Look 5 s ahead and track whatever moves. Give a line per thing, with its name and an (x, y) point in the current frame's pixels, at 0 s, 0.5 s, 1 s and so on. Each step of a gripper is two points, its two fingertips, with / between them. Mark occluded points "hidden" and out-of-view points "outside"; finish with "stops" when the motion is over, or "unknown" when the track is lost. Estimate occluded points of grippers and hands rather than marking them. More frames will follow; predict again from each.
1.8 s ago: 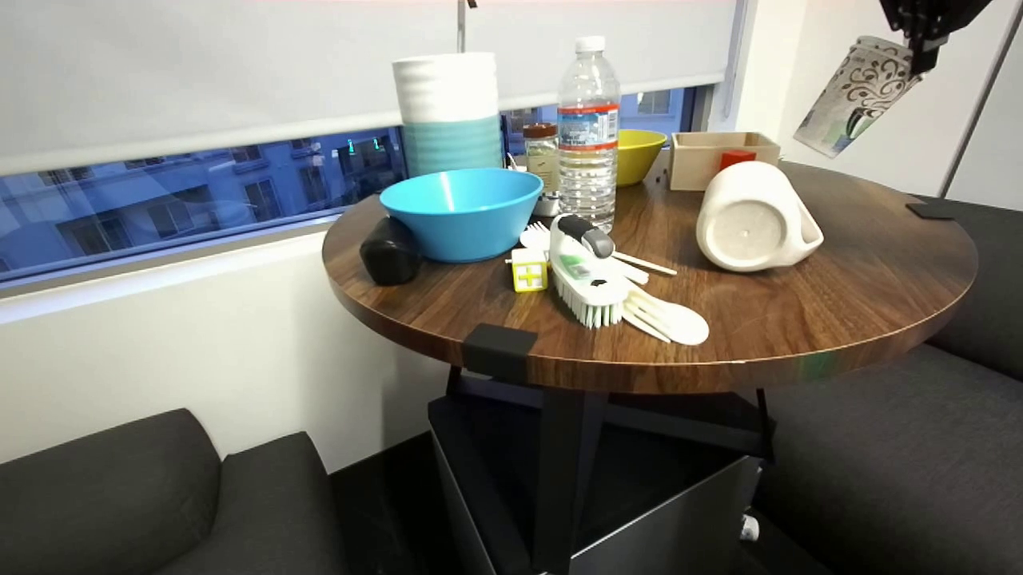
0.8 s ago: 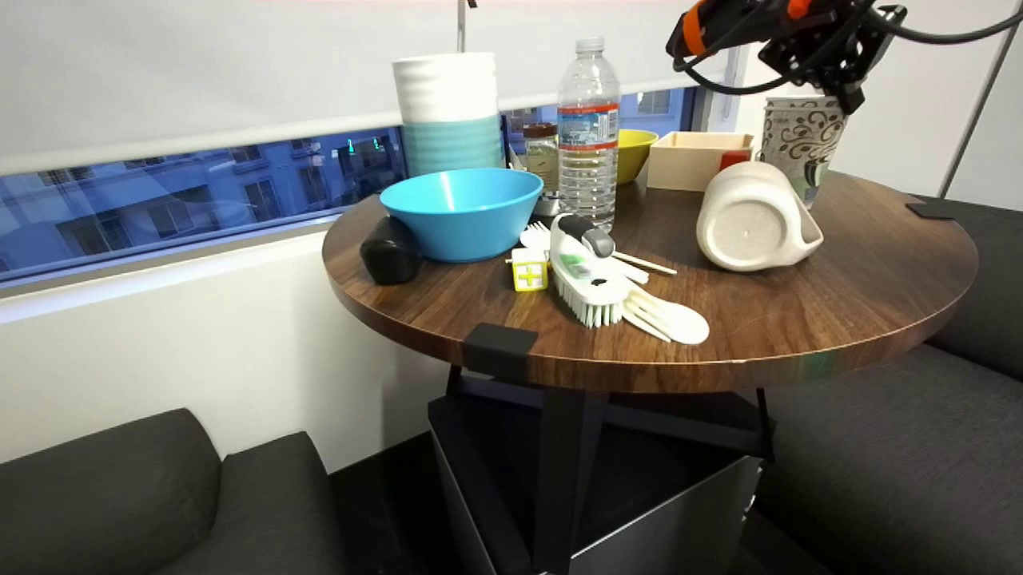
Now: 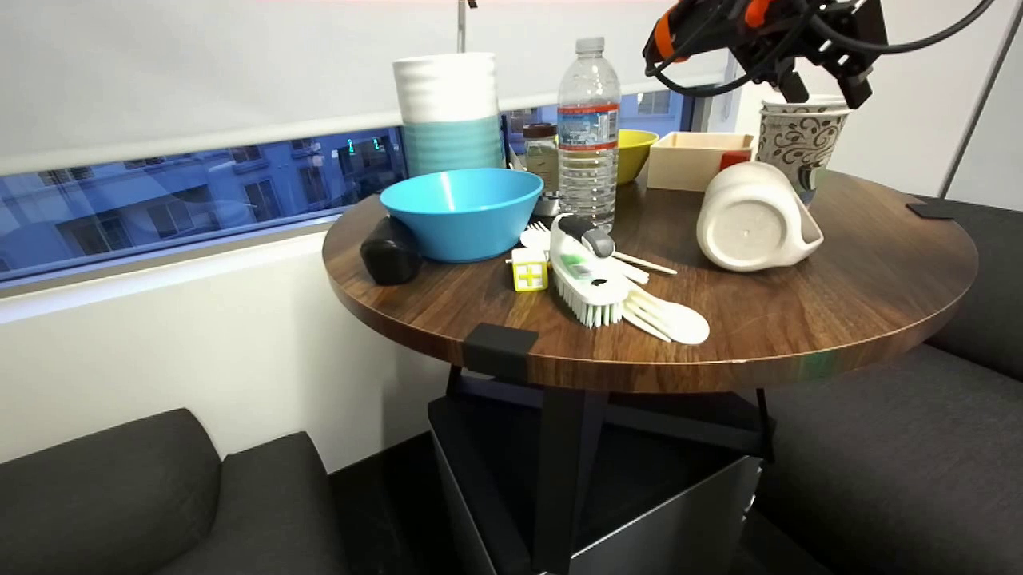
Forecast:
white ceramic mug: (754, 217) (754, 217) (754, 217) (754, 217) (754, 217) (754, 217) (754, 217) (753, 217) (746, 217) (726, 215) (721, 214)
gripper: (858, 100)/(803, 102) (882, 75)/(806, 79) (872, 53)/(799, 53) (847, 100)/(770, 98) (840, 122)/(761, 117) (831, 149)/(755, 148) (836, 169)/(767, 171) (817, 182)/(754, 189) (796, 200)/(753, 206) (780, 209)/(768, 211) (783, 206)/(763, 208)

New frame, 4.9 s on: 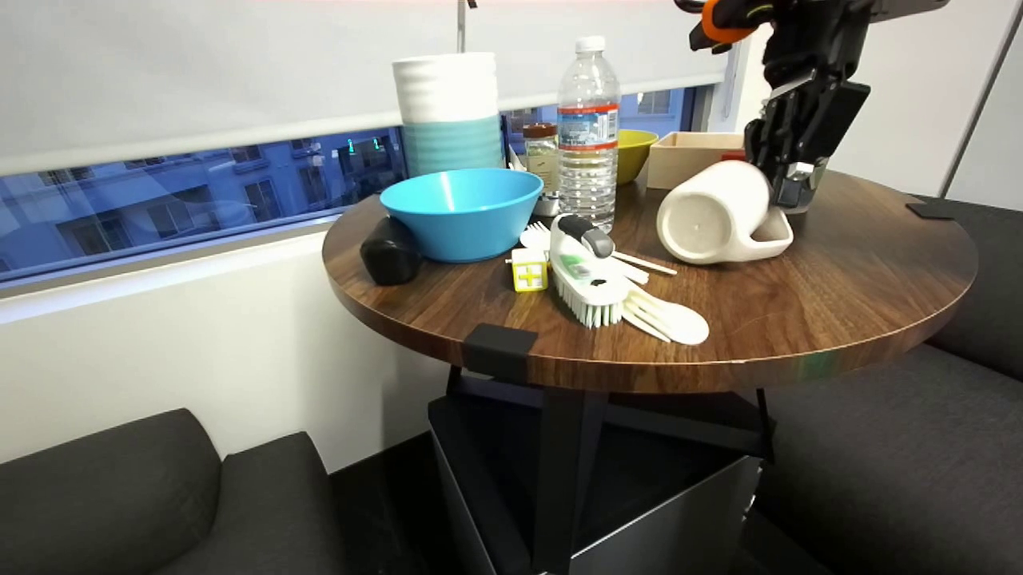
white ceramic mug: (721, 214) (721, 214) (717, 214) (700, 210) (695, 199) (689, 199) (700, 193) (719, 184) (739, 177) (748, 175) (752, 190)
gripper: (782, 207)/(765, 209) (782, 193)/(736, 197) (764, 198)/(721, 204) (750, 213)/(734, 215) (750, 209)/(738, 211) (745, 186)/(738, 187) (762, 173)/(755, 173) (777, 156)/(769, 155) (792, 140)/(784, 138) (796, 131)/(787, 129) (811, 131)/(775, 123)

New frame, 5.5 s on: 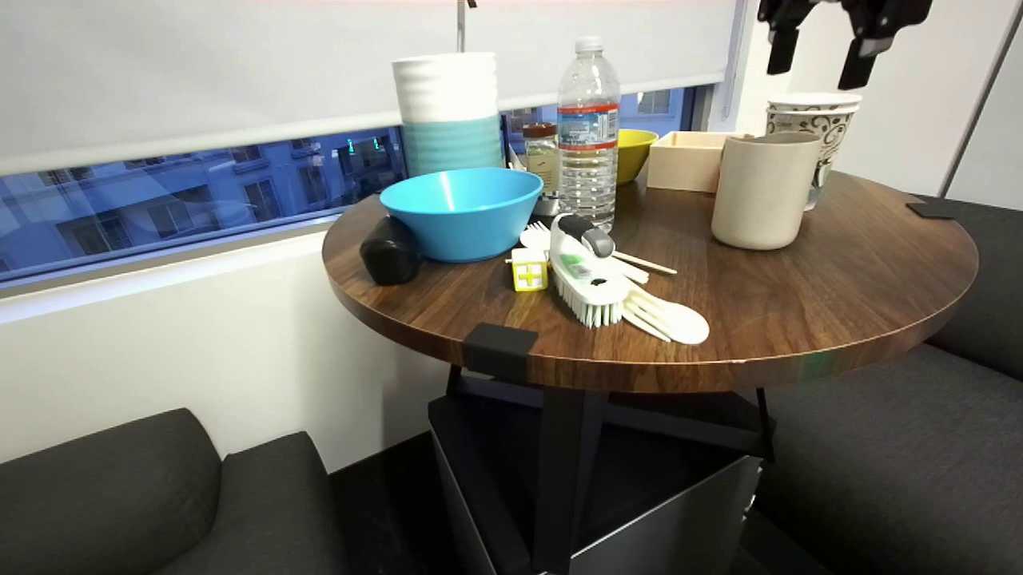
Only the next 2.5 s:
gripper: (845, 89)/(780, 74) (882, 16)/(814, 7) outside outside outside outside

